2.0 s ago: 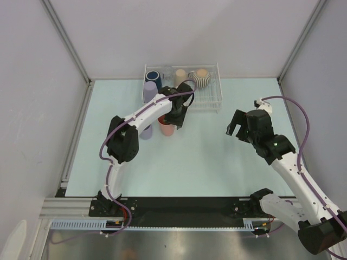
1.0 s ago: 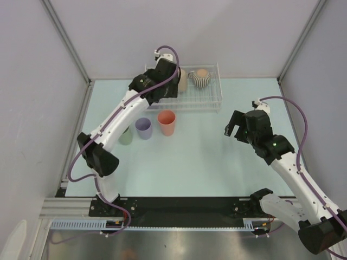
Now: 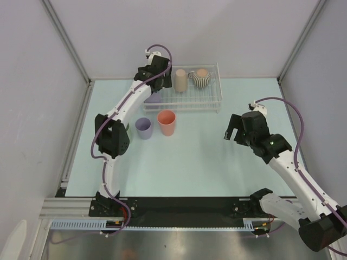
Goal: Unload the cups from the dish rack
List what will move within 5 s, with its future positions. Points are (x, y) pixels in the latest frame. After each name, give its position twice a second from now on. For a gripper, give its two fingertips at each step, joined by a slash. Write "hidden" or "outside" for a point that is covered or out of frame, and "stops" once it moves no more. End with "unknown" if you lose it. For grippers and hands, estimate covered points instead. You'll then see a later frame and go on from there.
large purple cup: (153, 94) (153, 94) (153, 94) (155, 94) (155, 94) (156, 92) (157, 88) (160, 85) (167, 83) (172, 98) (173, 111)
robot's left gripper: (147, 86)/(164, 84) (143, 85)/(161, 82) (143, 89)/(160, 86) (147, 89)/(159, 86) (148, 88)/(159, 86) (148, 87)/(160, 85) (146, 76)/(158, 73) (148, 76)/(161, 73) (147, 78)/(157, 73) (158, 87)/(161, 83) (160, 107)/(158, 104)
robot's right gripper: (227, 133)/(246, 138) (225, 132)/(245, 137) (225, 132)/(245, 137) (225, 131)/(244, 136) (225, 131)/(244, 136) (224, 131)/(243, 136) (223, 131)/(242, 136) (223, 131)/(242, 136) (222, 125)/(240, 130) (217, 110)/(229, 117) (222, 97)/(224, 103)

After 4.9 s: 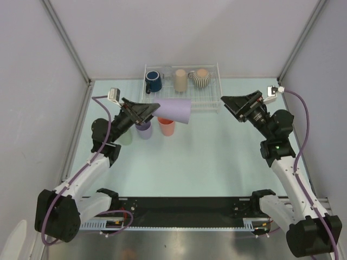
large purple cup: (173, 110) (173, 113) (174, 115) (174, 115) (173, 117) (172, 126) (171, 137) (154, 142) (152, 139) (151, 143) (150, 145)
robot's left gripper: (160, 106)/(158, 104) (161, 109)/(159, 107) (162, 112)/(160, 109) (161, 114)/(160, 112) (154, 104)/(160, 102) (116, 116)/(134, 108) (107, 123)/(125, 115) (102, 126)/(120, 117) (100, 128)/(118, 118) stops
robot's right gripper: (222, 97)/(225, 104) (201, 110)/(202, 113) (186, 110)/(188, 112) (180, 112)/(180, 112) (183, 96)/(183, 96) (168, 130)/(168, 130) (164, 138)/(164, 138) (149, 144)/(149, 144) (145, 139)/(145, 139) (145, 144)/(146, 144) (144, 146)/(145, 146)

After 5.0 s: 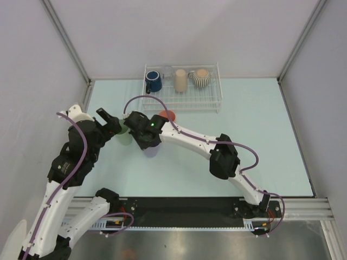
robot's left gripper: (99, 129)/(117, 118) (100, 129)/(118, 119) (102, 132)/(120, 121) (108, 127)/(126, 117) (129, 96)/(148, 90) (149, 71)/(168, 69) (147, 75)/(165, 74) (147, 81)/(163, 80) (147, 84)/(163, 83) (147, 83)/(163, 81) (151, 84)/(166, 81)
robot's right gripper: (144, 146)/(145, 146) (142, 147)/(146, 144) (140, 137)/(146, 133) (151, 116)/(160, 112) (193, 103)/(211, 100) (211, 110)/(229, 109) (213, 114)/(230, 114) (214, 117)/(230, 117) (215, 118)/(231, 119) (216, 119)/(232, 120) (215, 121)/(231, 123)

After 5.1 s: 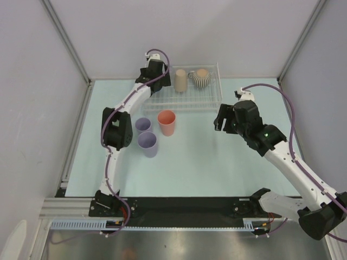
robot's left gripper: (151, 83)/(167, 81) (166, 74)/(182, 73) (172, 80)/(187, 79) (175, 77)/(191, 76) (179, 78)/(188, 77) (182, 82)/(182, 82) (173, 71)/(187, 71) (158, 74)/(172, 73) (152, 74)/(166, 73) (164, 72)/(178, 72) (160, 71)/(174, 70)
robot's right gripper: (215, 121)/(231, 123) (217, 121)/(233, 122) (219, 122)/(234, 124) (220, 126)/(235, 128) (220, 128)/(236, 130) (220, 129)/(236, 130) (220, 129)/(235, 131) (219, 128)/(235, 130) (217, 128)/(232, 130) (217, 131)/(232, 133) (216, 134)/(231, 136)

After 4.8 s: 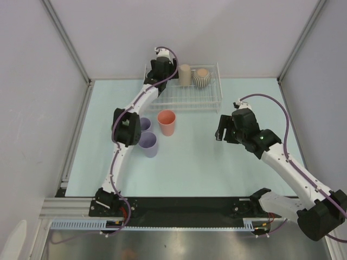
clear glass: hidden hidden hidden hidden hidden hidden (171, 63) (178, 65) (182, 72) (182, 68) (182, 73)
robot's left gripper: (161, 72)/(175, 71) (160, 70)/(175, 69) (165, 70)/(174, 69) (165, 71)/(175, 71) (167, 73)/(177, 73) (166, 70)/(176, 69) (165, 62)/(174, 58) (170, 61)/(174, 54) (174, 75)/(175, 67) (172, 65)/(172, 58) (172, 70)/(173, 63)
robot's right gripper: (216, 134)/(231, 136) (216, 135)/(231, 136) (216, 136)/(231, 138) (215, 136)/(230, 138) (214, 137)/(228, 139) (213, 136)/(228, 139) (214, 127)/(229, 130) (213, 119)/(227, 122) (210, 107)/(222, 111) (204, 82)/(211, 89) (192, 61)/(198, 68)

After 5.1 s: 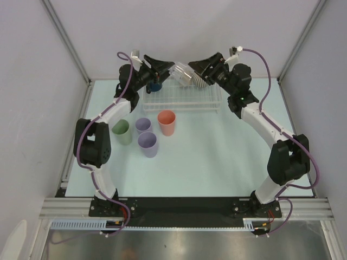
clear glass: (182, 73) (182, 74) (181, 74) (182, 76) (185, 77) (191, 72) (200, 108) (202, 121) (198, 126) (196, 124) (196, 124)
robot's left gripper: (172, 70)/(173, 63) (172, 71)/(174, 64) (172, 71)/(174, 64) (173, 73)/(175, 66) (173, 69)/(173, 68) (166, 68)/(172, 61) (125, 91)/(140, 86) (113, 104)/(129, 99) (113, 110)/(129, 105) (113, 112)/(128, 108) (115, 113)/(130, 108)
robot's right gripper: (190, 63)/(196, 69) (190, 67)/(196, 73) (191, 71)/(197, 77) (185, 72)/(190, 77) (185, 74)/(185, 74) (190, 69)/(190, 69) (196, 108)/(196, 108) (196, 122)/(196, 122) (192, 126)/(192, 126) (189, 123)/(189, 123) (187, 123)/(191, 123)

